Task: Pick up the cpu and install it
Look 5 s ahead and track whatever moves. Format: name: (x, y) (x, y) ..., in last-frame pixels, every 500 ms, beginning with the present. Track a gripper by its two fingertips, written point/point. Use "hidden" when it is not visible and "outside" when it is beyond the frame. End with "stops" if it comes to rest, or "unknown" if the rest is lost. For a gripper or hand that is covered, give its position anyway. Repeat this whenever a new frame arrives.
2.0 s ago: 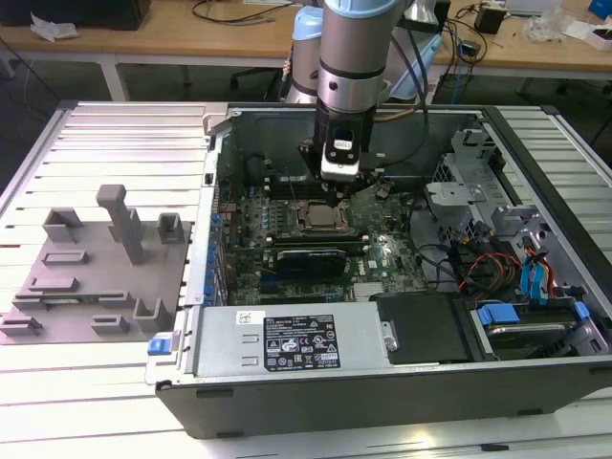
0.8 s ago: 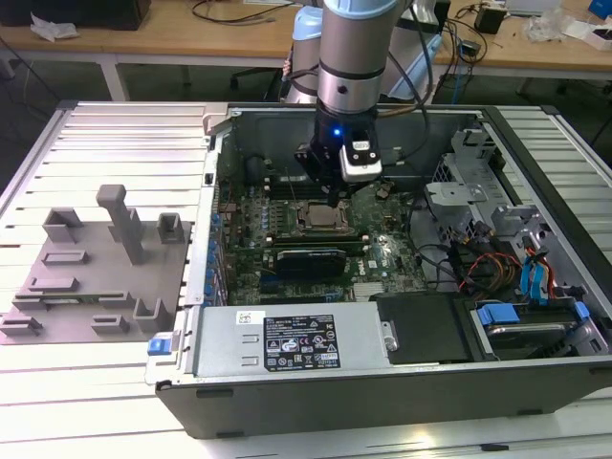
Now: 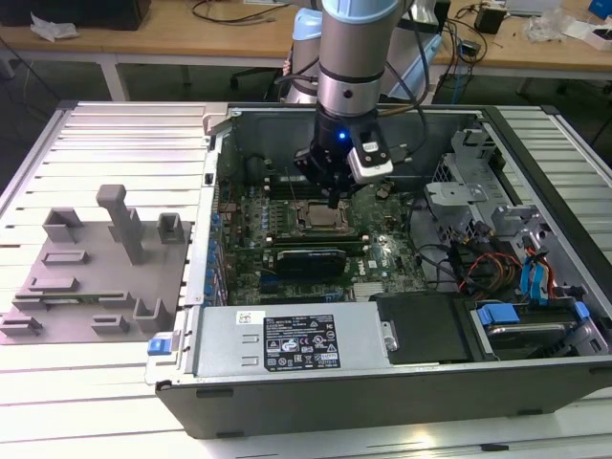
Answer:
gripper: (333, 207)/(333, 207) (333, 208)/(332, 207) (329, 209)/(329, 209) (319, 211)/(319, 211) (313, 213)/(313, 213) (308, 215)/(308, 215) (306, 216)/(305, 216) stops

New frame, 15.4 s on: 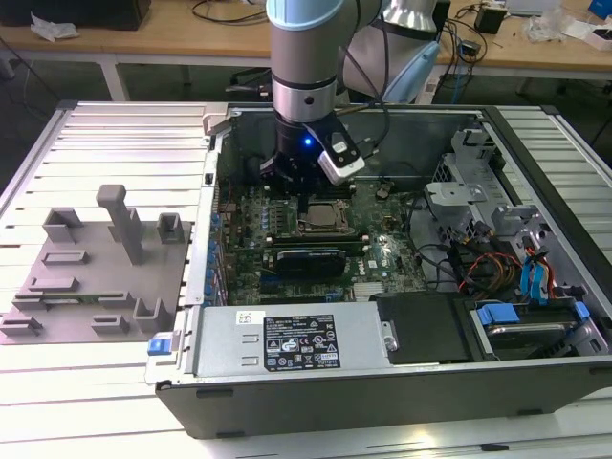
gripper: (303, 211)/(302, 211) (310, 211)/(310, 211) (320, 211)/(320, 211) (322, 210)/(321, 210) (323, 203)/(322, 203) (323, 203)/(322, 203) (323, 203)/(322, 203) (323, 203)/(322, 203) (318, 203)/(318, 203) (312, 202)/(312, 202) (306, 201)/(306, 201)

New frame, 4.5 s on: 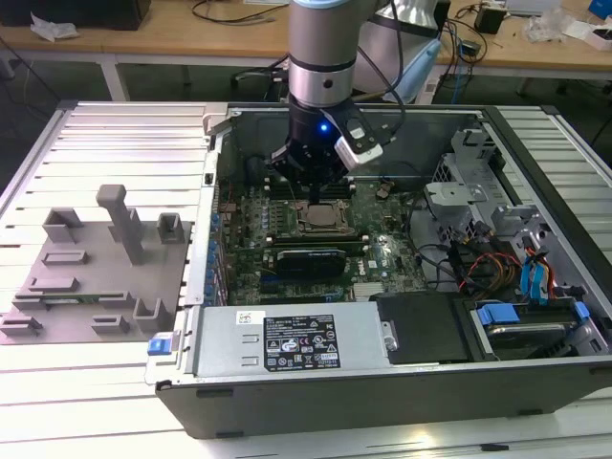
gripper: (312, 202)/(312, 202) (306, 201)/(306, 201) (301, 201)/(300, 201) (292, 200)/(291, 200) (287, 200)/(286, 200) (287, 196)/(286, 196) (287, 187)/(286, 187) (283, 186)/(283, 186) (278, 181)/(278, 181) (278, 175)/(277, 175) (277, 174)/(277, 174)

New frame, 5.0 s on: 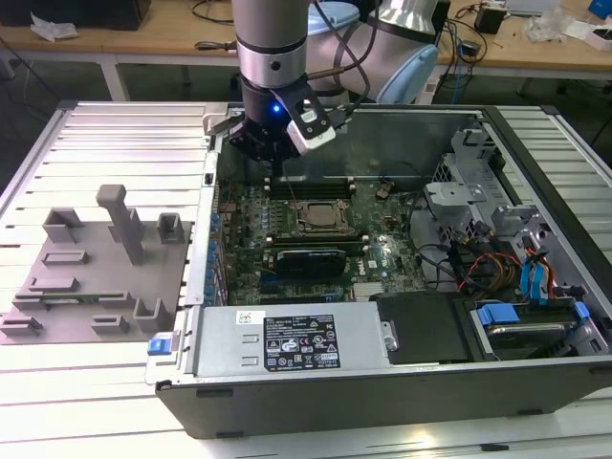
metal CPU socket lever: (291, 186) (292, 186) (298, 186) (313, 191) stops
gripper: (277, 174)/(277, 174) (278, 175)/(277, 175) (293, 178)/(293, 178) (301, 181)/(301, 181) (303, 182)/(303, 182) (304, 183)/(303, 183) (305, 185)/(305, 185) (307, 189)/(307, 189) (310, 191)/(310, 191) stops

